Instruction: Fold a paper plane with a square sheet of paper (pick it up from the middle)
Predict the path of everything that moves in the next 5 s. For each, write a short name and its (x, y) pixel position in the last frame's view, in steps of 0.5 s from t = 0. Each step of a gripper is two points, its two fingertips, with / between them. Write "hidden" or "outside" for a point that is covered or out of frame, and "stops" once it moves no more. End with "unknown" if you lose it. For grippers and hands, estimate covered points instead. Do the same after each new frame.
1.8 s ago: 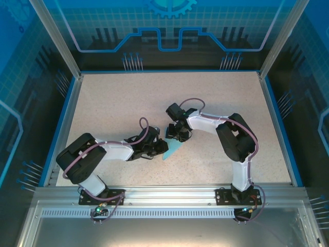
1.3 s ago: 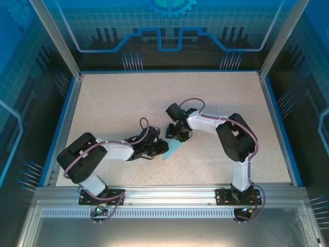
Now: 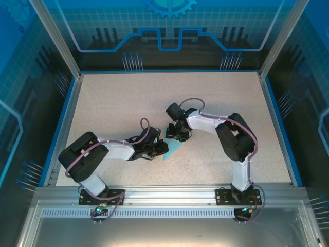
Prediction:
robot's left gripper: (166, 150)/(167, 149) (166, 150)/(166, 150) (167, 149)/(167, 149) (167, 149)/(167, 149) (166, 147)/(168, 147) (165, 147)/(168, 146) (164, 152)/(167, 151) (164, 152)/(168, 150) (165, 154)/(168, 153) stops
robot's right gripper: (170, 139)/(177, 140) (170, 138)/(177, 139) (168, 131)/(171, 132) (169, 138)/(171, 138) stops

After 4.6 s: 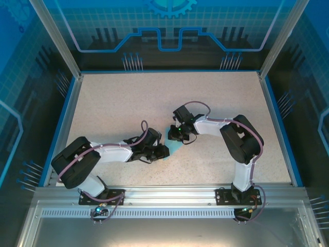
robot's left gripper: (165, 156)/(168, 155) (165, 157)/(168, 156) (164, 157)/(167, 156) (163, 160)/(166, 160) (164, 154)/(167, 154) (167, 149)/(168, 149) (165, 152)/(165, 152) stops
robot's right gripper: (170, 139)/(172, 139) (170, 139)/(172, 139) (170, 139)/(172, 139) (170, 139)/(171, 139) (170, 139)/(171, 139) (170, 139)/(171, 139) (169, 138)/(171, 139) (169, 136)/(170, 137) (168, 145)/(168, 145) (168, 144)/(168, 144) (170, 138)/(170, 138)

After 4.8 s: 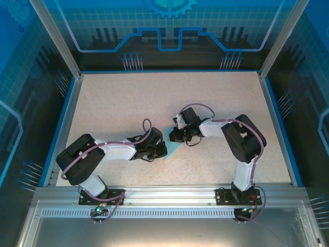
robot's left gripper: (165, 153)/(165, 153) (165, 153)/(165, 153) (165, 153)/(165, 153) (162, 152)/(166, 151) (159, 147)/(165, 146) (162, 145)/(168, 144) (161, 145)/(164, 144) (161, 145)/(164, 144) (161, 145)/(163, 145) (161, 145)/(162, 145) (154, 142)/(162, 139)
robot's right gripper: (170, 140)/(170, 140) (173, 132)/(173, 132) (179, 119)/(180, 119) (176, 129)/(181, 129) (172, 137)/(178, 138) (171, 137)/(177, 138) (171, 137)/(176, 138) (170, 139)/(175, 140) (169, 138)/(173, 140) (168, 138)/(170, 139) (170, 136)/(170, 136)

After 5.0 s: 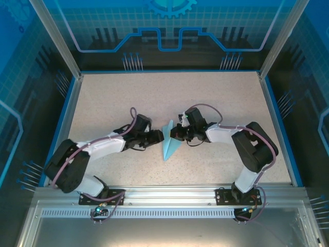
light blue folded paper: (170, 139) (172, 123) (171, 122) (171, 122) (169, 120) (162, 119) (146, 123) (144, 129) (155, 133) stops
robot's left gripper: (154, 141)/(162, 138) (158, 135)/(166, 128) (165, 136)/(170, 128) (167, 130)/(168, 127) (167, 128)/(167, 128) (161, 128)/(161, 128) (141, 129)/(141, 129) (142, 135)/(144, 136) (153, 139)/(162, 140) (137, 133)/(149, 129) (129, 139)/(141, 133)
robot's right gripper: (170, 136)/(170, 136) (171, 120)/(171, 120) (170, 119)/(170, 119) (171, 118)/(171, 118) (171, 118)/(171, 118) (179, 116)/(186, 120) (189, 122)/(199, 126) (191, 125)/(202, 129) (194, 127)/(205, 132) (166, 132)/(179, 130) (154, 143)/(164, 140)

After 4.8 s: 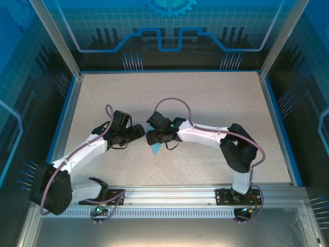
light blue folded paper: (155, 134) (155, 134) (154, 136) (155, 136) (157, 136) (158, 135) (159, 139) (160, 144) stops
robot's left gripper: (129, 138)/(141, 133) (130, 138)/(142, 132) (132, 138)/(144, 132) (145, 136)/(152, 132) (152, 131)/(155, 129) (142, 129)/(146, 127) (144, 131)/(148, 129) (151, 134)/(153, 133) stops
robot's right gripper: (151, 139)/(163, 136) (155, 143)/(161, 141) (159, 144)/(159, 144) (164, 142)/(166, 142) (167, 138)/(171, 137) (157, 146)/(160, 145) (161, 153)/(164, 151) (166, 155)/(168, 153) (167, 147)/(170, 146) (168, 142)/(172, 141) (164, 147)/(166, 146)

